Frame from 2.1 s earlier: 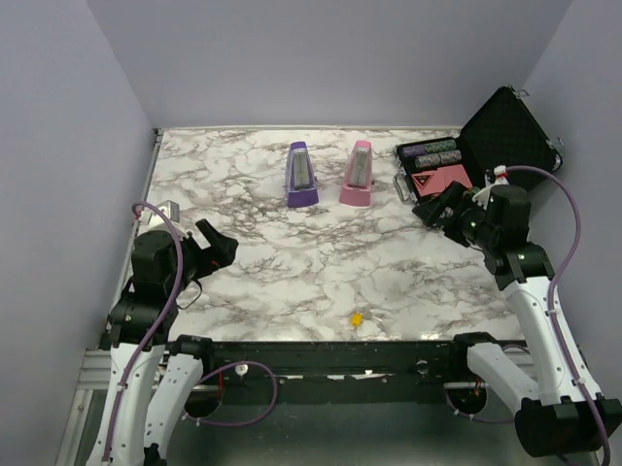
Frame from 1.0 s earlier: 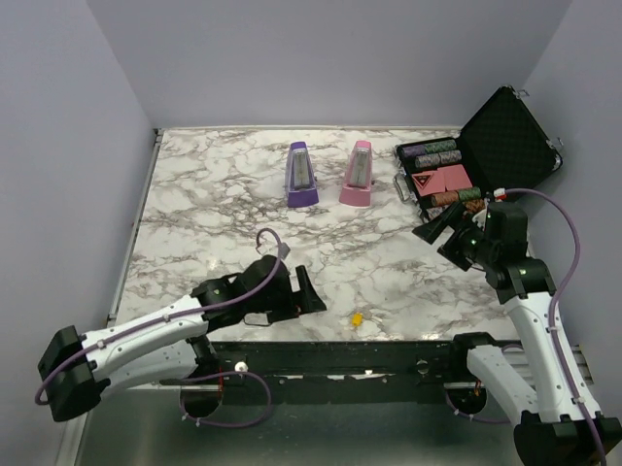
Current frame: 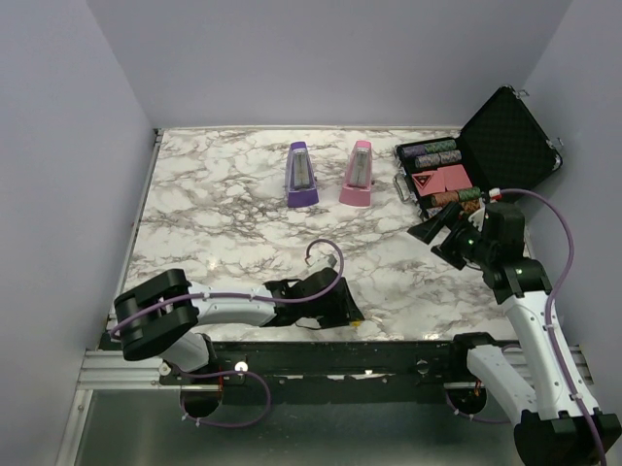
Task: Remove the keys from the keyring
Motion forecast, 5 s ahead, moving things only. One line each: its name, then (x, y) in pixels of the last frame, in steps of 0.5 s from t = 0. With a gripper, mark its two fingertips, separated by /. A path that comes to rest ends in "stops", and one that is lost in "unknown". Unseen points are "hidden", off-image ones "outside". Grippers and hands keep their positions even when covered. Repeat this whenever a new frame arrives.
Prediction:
keyring with key and yellow tag: (361, 318) (361, 318) (368, 316) (372, 312) (366, 296) (350, 272) (312, 239) (283, 229) (280, 231) (277, 230) (275, 228)
robot's left gripper: (349, 321)/(363, 317) (353, 322)/(364, 319) (362, 320)/(362, 320) (366, 319)/(366, 319) (371, 295)/(371, 295) (344, 273)/(344, 273) (307, 243)/(307, 243) (277, 233)/(277, 233) (274, 235)/(274, 235) (271, 234)/(271, 234) (271, 231)/(271, 231)
robot's right gripper: (412, 229)/(432, 247) (411, 229)/(431, 247) (411, 229)/(431, 247) (404, 231)/(423, 246) (395, 227)/(404, 236) (401, 203)/(400, 203) (327, 167)/(329, 167) (284, 211)/(281, 204) (282, 223)/(274, 213) (282, 229)/(273, 221) (279, 235)/(271, 227)

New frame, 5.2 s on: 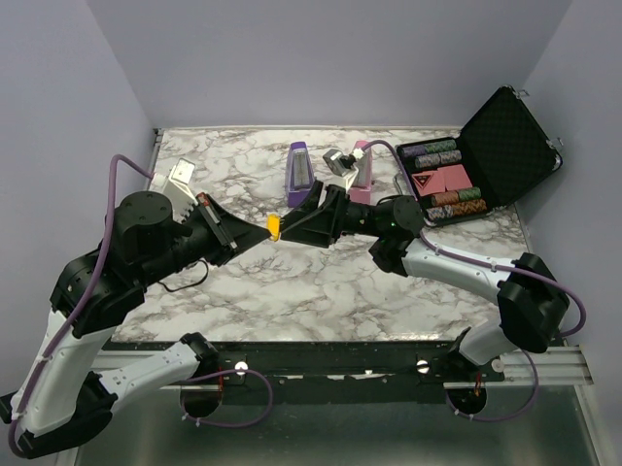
keyring with key and yellow tag: (274, 227) (273, 230) (272, 233) (271, 237) (265, 248) (271, 277) (282, 292) (287, 296) stops
robot's left gripper: (269, 231)/(269, 231) (268, 233)/(268, 233) (267, 235)/(267, 235) (265, 239)/(265, 239) (244, 252)/(260, 245) (221, 252)/(237, 257) (259, 265)/(268, 276) (270, 273)/(274, 283) (279, 276)/(281, 280) (285, 279)/(286, 280) (286, 280)/(286, 280)
robot's right gripper: (280, 234)/(272, 226) (278, 233)/(274, 229) (276, 232)/(275, 230) (274, 232)/(274, 232) (264, 241)/(264, 241) (272, 273)/(272, 273) (283, 287)/(283, 287) stops

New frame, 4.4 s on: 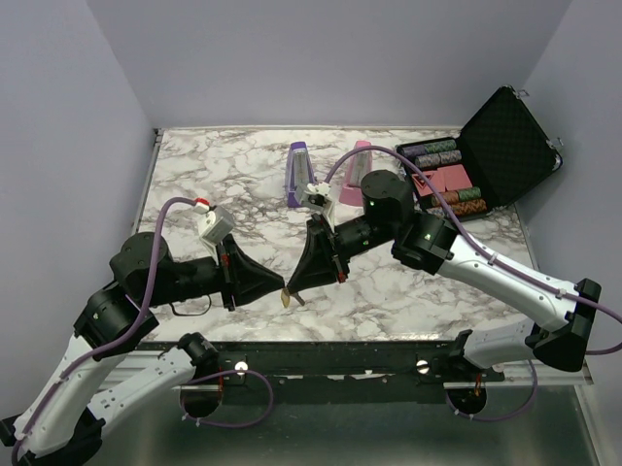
keyring with key and yellow tag: (290, 297) (288, 295) (284, 289) (279, 281) (275, 278) (277, 280) (278, 283) (280, 285) (281, 287) stops
robot's left gripper: (284, 279)/(285, 281) (287, 280)/(287, 280) (280, 273)/(280, 273) (272, 262)/(272, 262) (269, 257)/(269, 257) (258, 252)/(264, 264) (254, 249)/(264, 264) (265, 263)/(272, 278) (277, 272)/(280, 279) (278, 274)/(280, 280) (280, 278)/(280, 278)
robot's right gripper: (288, 289)/(288, 289) (288, 288)/(288, 288) (283, 279)/(283, 279) (276, 270)/(276, 270) (273, 267)/(273, 267) (273, 267)/(273, 267) (275, 273)/(275, 273) (281, 277)/(281, 277) stops

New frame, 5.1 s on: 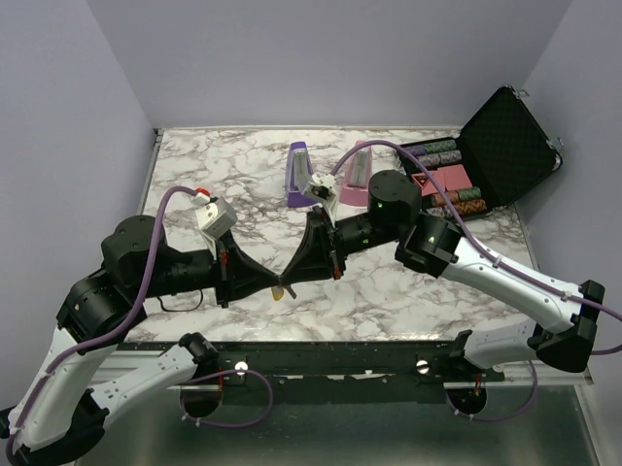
keyring with key and yellow tag: (282, 291) (277, 282) (283, 279) (283, 278) (283, 277) (282, 278) (283, 281) (285, 282) stops
robot's left gripper: (279, 278)/(279, 278) (275, 271)/(275, 271) (277, 264)/(277, 264) (277, 262)/(277, 262) (277, 262)/(277, 262) (276, 265)/(276, 265) (274, 263)/(279, 277) (260, 258)/(268, 276) (274, 259)/(279, 269) (282, 272)/(282, 272) (282, 272)/(282, 272)
robot's right gripper: (281, 280)/(281, 280) (282, 281)/(278, 266) (279, 268)/(277, 259) (278, 266)/(276, 259) (276, 264)/(275, 260) (275, 264)/(275, 264) (277, 269)/(277, 269) (282, 270)/(282, 270) stops

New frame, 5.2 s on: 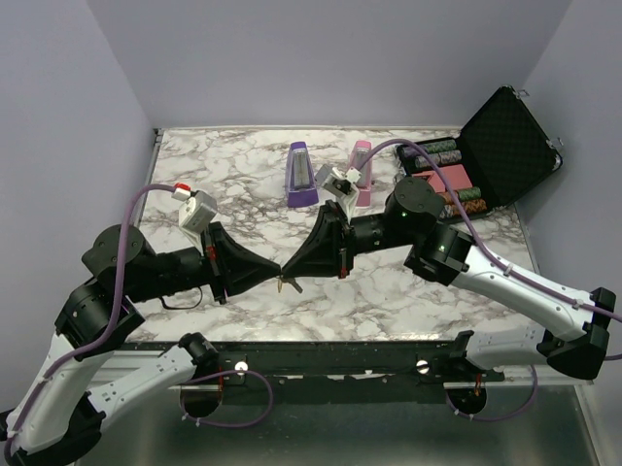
keyring with key and yellow tag: (288, 283) (286, 279) (286, 275) (284, 272) (284, 270) (285, 271) (287, 276) (290, 289) (291, 295) stops
robot's left gripper: (282, 268)/(282, 268) (281, 262)/(281, 262) (281, 256)/(281, 256) (280, 248)/(280, 248) (276, 238)/(278, 242) (242, 234)/(250, 251) (241, 250)/(252, 267) (246, 260)/(255, 279) (275, 276)/(278, 284) (281, 281)/(282, 282) (282, 282)/(282, 282)
robot's right gripper: (282, 271)/(282, 271) (281, 266)/(281, 266) (281, 261)/(281, 261) (281, 256)/(281, 256) (281, 257)/(281, 257) (283, 257)/(283, 257) (284, 258)/(284, 258) (284, 279)/(284, 279) (285, 284)/(285, 284) stops

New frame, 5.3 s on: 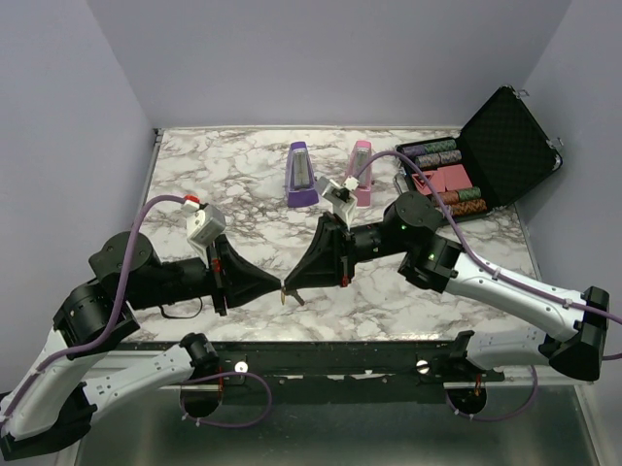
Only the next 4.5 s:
keyring with key and yellow tag: (290, 295) (290, 292) (288, 284) (286, 280) (286, 277) (286, 275) (287, 275) (287, 279) (288, 286) (291, 296)
robot's left gripper: (281, 282)/(281, 282) (282, 277)/(282, 277) (280, 268)/(280, 268) (280, 263)/(280, 263) (281, 259)/(281, 259) (281, 258)/(281, 258) (282, 257)/(282, 257) (260, 231)/(274, 257) (242, 254)/(261, 279) (251, 271)/(266, 299)
robot's right gripper: (284, 284)/(284, 284) (285, 280)/(285, 280) (283, 271)/(283, 271) (282, 267)/(282, 267) (282, 263)/(282, 263) (283, 261)/(283, 261) (283, 261)/(283, 261) (282, 265)/(282, 265) (285, 272)/(285, 272) (283, 286)/(283, 286)

